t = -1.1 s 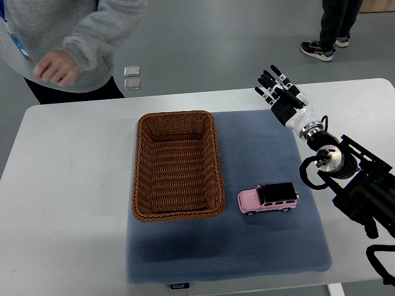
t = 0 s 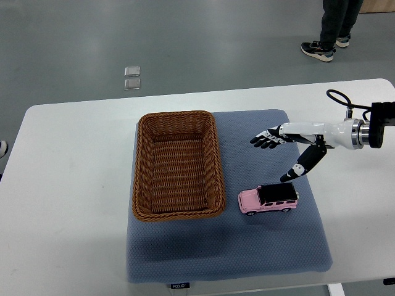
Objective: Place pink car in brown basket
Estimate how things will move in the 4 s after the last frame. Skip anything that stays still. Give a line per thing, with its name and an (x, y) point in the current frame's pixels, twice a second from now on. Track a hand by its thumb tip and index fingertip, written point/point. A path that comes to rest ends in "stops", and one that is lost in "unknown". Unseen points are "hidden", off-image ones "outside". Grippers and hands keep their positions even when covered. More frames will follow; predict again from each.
pink toy car: (268, 199) (268, 199) (269, 196) (273, 185) (255, 141) (186, 148) (172, 160) (179, 170) (179, 170)
right robot hand: (282, 179)/(254, 145) (281, 197)/(255, 163) (281, 209)/(257, 176) (285, 195)/(268, 169) (273, 149)/(253, 123) (200, 155)/(184, 128) (184, 166)/(168, 141) (191, 169)/(162, 137) (194, 107)/(187, 66)

